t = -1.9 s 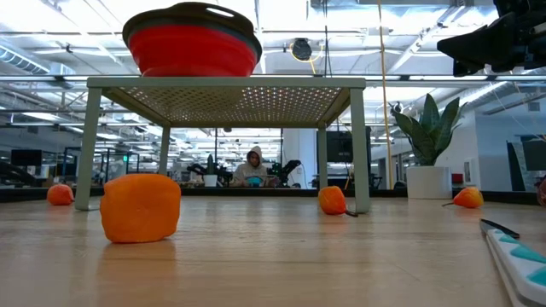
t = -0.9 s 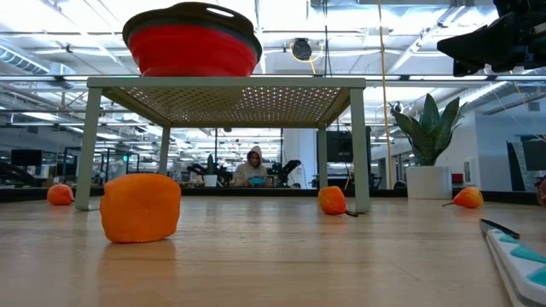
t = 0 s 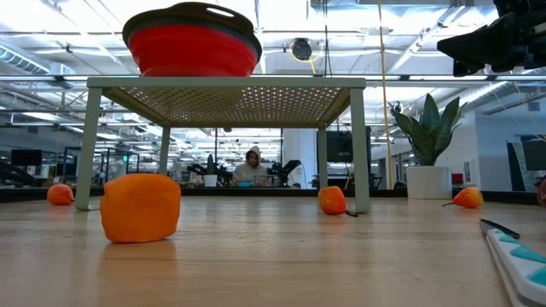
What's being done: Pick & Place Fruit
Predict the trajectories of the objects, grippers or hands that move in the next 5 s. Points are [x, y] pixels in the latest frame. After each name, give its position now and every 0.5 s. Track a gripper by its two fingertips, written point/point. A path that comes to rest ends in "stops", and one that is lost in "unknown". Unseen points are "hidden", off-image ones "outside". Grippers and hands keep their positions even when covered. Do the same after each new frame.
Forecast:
robot's left gripper: outside outside outside outside outside outside outside [201, 46]/[213, 37] [183, 63]/[193, 55] [180, 54]/[190, 45] [180, 54]/[189, 43]
robot's right gripper: [443, 40]/[443, 40] [443, 40]/[443, 40] [443, 40]/[443, 40] [443, 40]/[443, 40] [443, 40]/[443, 40] [443, 40]/[443, 40] [443, 40]/[443, 40] [442, 46]/[442, 46] [439, 67]/[439, 67] [438, 56]/[438, 56] [438, 56]/[438, 56]

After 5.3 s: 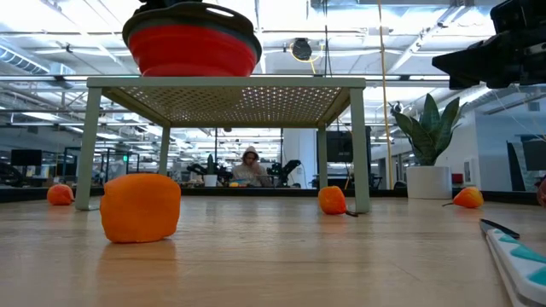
robot's left gripper: [180, 54]/[189, 42] [181, 63]/[189, 53] [179, 64]/[187, 53] [177, 65]/[189, 49] [172, 20]/outside outside outside outside outside outside outside

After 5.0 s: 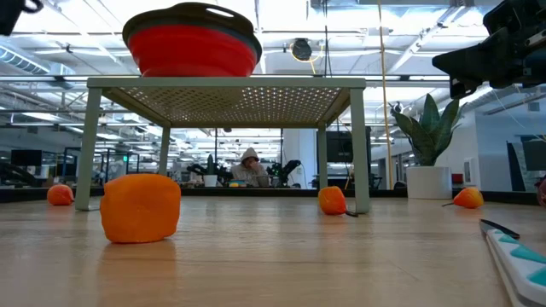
robot's left gripper: outside outside [13, 110]/[14, 110] [51, 112]/[51, 112] [73, 101]/[74, 101] [91, 101]/[92, 101] [102, 110]/[103, 110] [107, 127]/[109, 127] [100, 148]/[101, 148] [79, 167]/[84, 166] [77, 167]/[83, 166]

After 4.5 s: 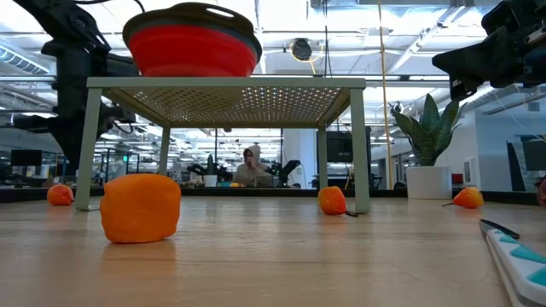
small orange pepper: [61, 194] [61, 194] [61, 194] [61, 194] [61, 194] [55, 194] [50, 194] [50, 194] [50, 194] [57, 187] [72, 168]
robot's left gripper: [79, 167]/[84, 166] [77, 167]/[83, 166] [61, 167]/[86, 164] [46, 174]/[74, 172] [43, 182]/[72, 179] [37, 196]/[67, 193] [29, 196]/[60, 193] [31, 196]/[59, 195] [42, 196]/[58, 195] [45, 191]/[59, 190] [67, 171]/[81, 167]

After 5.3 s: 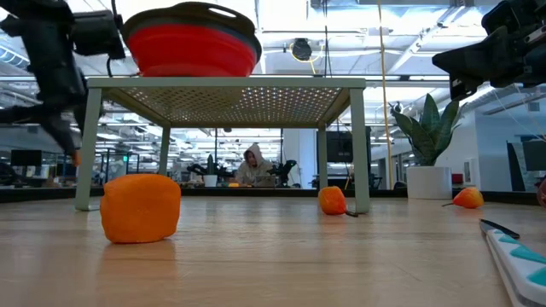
small orange pepper: [82, 157] hidden hidden [182, 3] hidden hidden hidden hidden hidden hidden hidden
robot's left gripper: [83, 158]/[96, 154] [114, 105]/[125, 102] [144, 61]/[152, 55] [181, 7]/outside outside outside [201, 2]/outside [204, 29]/[209, 19] [212, 58]/[218, 52] [205, 67]/[212, 62] [203, 69]/[213, 62]

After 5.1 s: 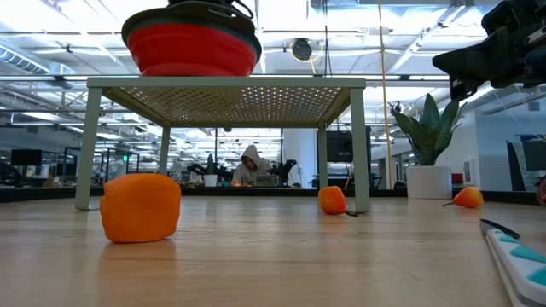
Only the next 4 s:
robot's left gripper: [202, 69]/[214, 62] [187, 6]/outside outside outside outside outside outside outside outside

